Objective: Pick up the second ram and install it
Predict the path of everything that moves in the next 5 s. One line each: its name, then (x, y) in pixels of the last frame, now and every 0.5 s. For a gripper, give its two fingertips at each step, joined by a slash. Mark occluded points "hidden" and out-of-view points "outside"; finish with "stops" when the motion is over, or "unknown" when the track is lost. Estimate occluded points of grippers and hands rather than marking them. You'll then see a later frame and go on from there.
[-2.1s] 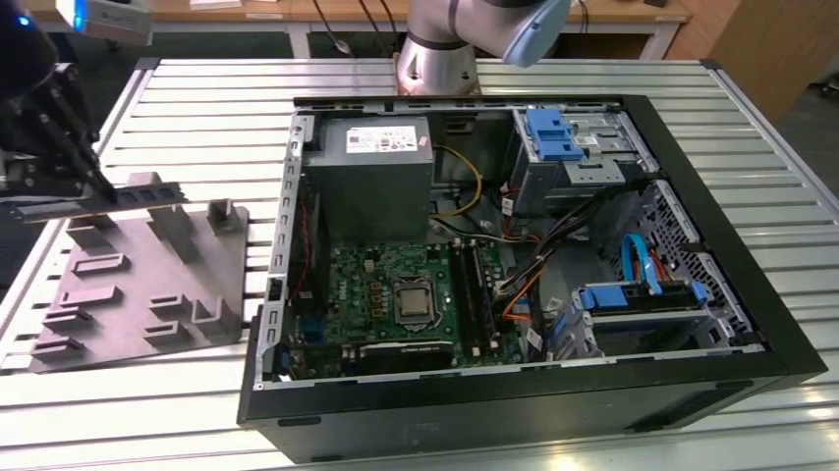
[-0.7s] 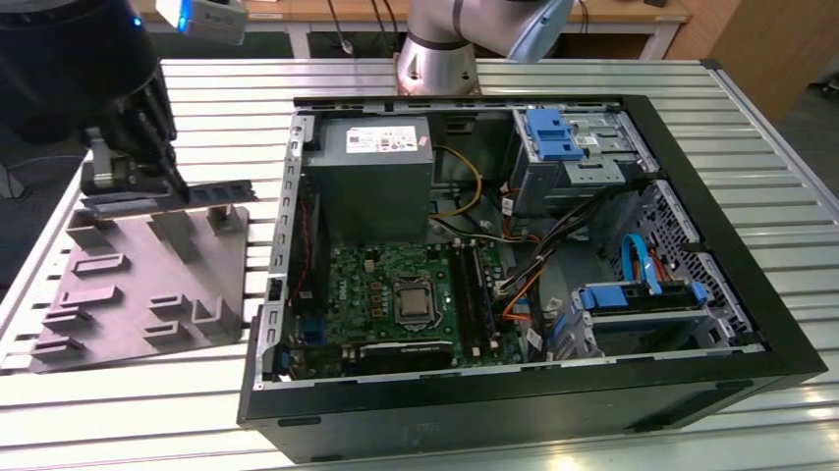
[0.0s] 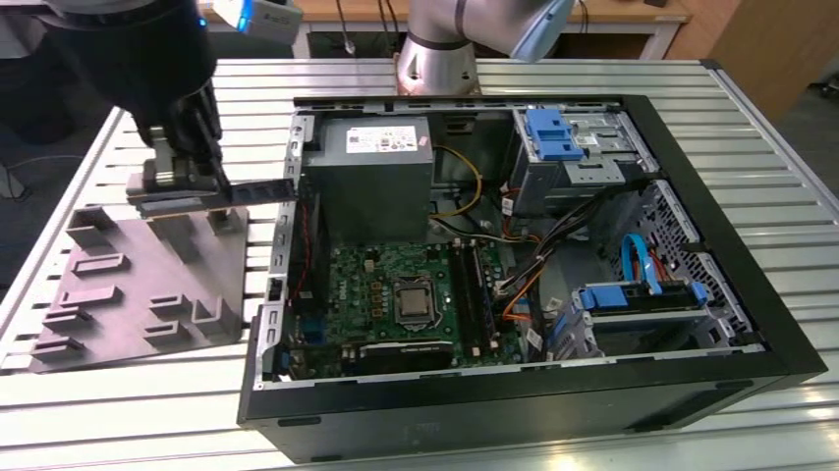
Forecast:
RAM stick: (215, 198) (240, 198) (264, 197) (288, 196) (312, 195) (335, 195) (357, 195) (374, 195) (384, 195) (389, 196) (399, 198)
gripper: (217, 207)/(216, 211) (243, 206)/(243, 210) (270, 204)/(270, 208) (296, 203)/(296, 207) (320, 202)/(320, 205) (343, 201)/(343, 204) (362, 200)/(363, 204) (381, 199)/(382, 203) (387, 200)/(388, 203) (392, 200)/(392, 204) (405, 201)/(405, 205)

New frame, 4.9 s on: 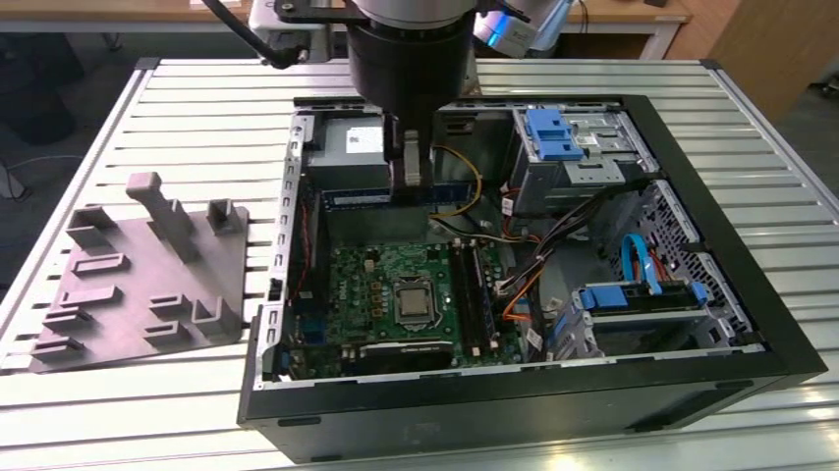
RAM stick: (397, 198) (407, 200) (417, 204) (425, 209) (430, 215) (433, 220) (436, 225) (438, 230) (440, 235) (443, 240) (444, 244)
gripper: (403, 201)/(403, 205) (414, 204)/(414, 207) (424, 207)/(424, 211) (431, 212)/(432, 216) (437, 218)/(437, 222) (440, 224)/(440, 227) (442, 229)/(442, 233) (445, 235)/(445, 238) (448, 239)/(448, 242) (450, 242)/(450, 246) (453, 248)/(453, 251)

